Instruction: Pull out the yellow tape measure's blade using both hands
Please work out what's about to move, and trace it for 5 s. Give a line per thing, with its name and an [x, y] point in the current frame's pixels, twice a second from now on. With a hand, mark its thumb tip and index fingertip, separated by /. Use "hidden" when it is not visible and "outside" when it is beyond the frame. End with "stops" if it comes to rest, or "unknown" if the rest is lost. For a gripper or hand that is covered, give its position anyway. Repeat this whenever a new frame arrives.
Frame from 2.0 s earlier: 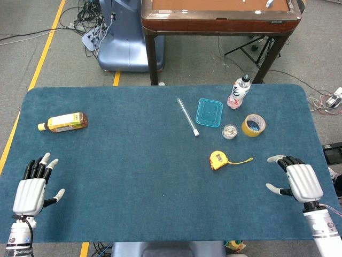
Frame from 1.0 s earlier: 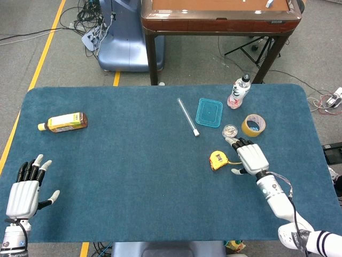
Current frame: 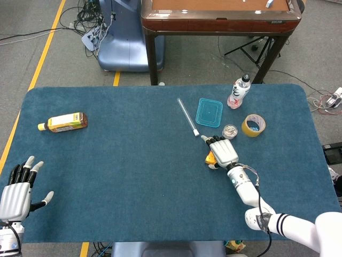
yellow tape measure: [215, 158] [215, 157] [215, 157] [212, 158] [189, 154] [170, 148] [161, 147] [152, 150] [147, 150] [144, 152] [145, 151]
left hand: [52, 192]/[42, 162] [54, 192]/[44, 162] [54, 192]/[45, 162] [55, 191]/[45, 161] [75, 176]/[65, 142] [102, 163]/[89, 129] [126, 165]/[115, 132] [137, 161]/[125, 130] [140, 159]/[126, 128] stops
right hand: [209, 165]/[202, 137] [216, 165]/[210, 143] [217, 166]/[213, 146] [214, 167]/[210, 147] [192, 163]/[186, 142] [173, 158]/[168, 136] [164, 157]/[160, 135] [154, 160]/[151, 137] [149, 160]/[147, 138] [145, 161]/[143, 139] [146, 161]/[144, 139]

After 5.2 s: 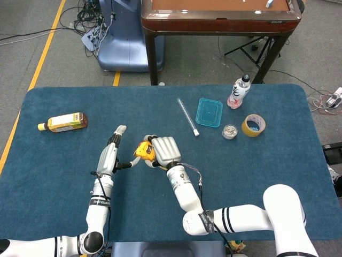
yellow tape measure: [145, 151] [147, 151] [147, 151] [147, 151] [148, 152] [149, 152] [149, 151] [149, 151] [150, 150] stops
left hand: [139, 157]/[126, 127] [137, 156]/[122, 126] [135, 154]/[120, 125] [132, 152]/[116, 123] [127, 148]/[110, 120] [122, 146]/[106, 120] [120, 146]/[109, 123] [116, 143]/[112, 130] [114, 142]/[114, 138] [112, 141]/[113, 139] [110, 141]/[111, 139]
right hand: [146, 161]/[144, 139] [148, 161]/[146, 139] [148, 161]/[146, 139] [148, 161]/[147, 139] [149, 161]/[148, 139] [150, 161]/[148, 139] [150, 161]/[149, 139] [150, 160]/[149, 138] [150, 159]/[149, 137] [151, 159]/[149, 137] [154, 158]/[151, 137]

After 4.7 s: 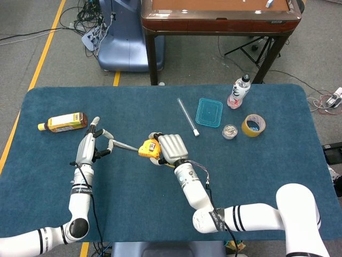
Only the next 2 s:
yellow tape measure: [150, 149] [156, 149] [169, 151] [184, 154] [197, 158]
left hand: [111, 140]/[113, 138] [107, 140]/[109, 138] [100, 139]/[101, 137] [94, 138]/[96, 135] [91, 137]/[93, 134]
right hand: [151, 158]/[149, 137] [157, 159]/[155, 137] [171, 161]/[168, 139] [185, 164]/[183, 142] [198, 168]/[197, 145]

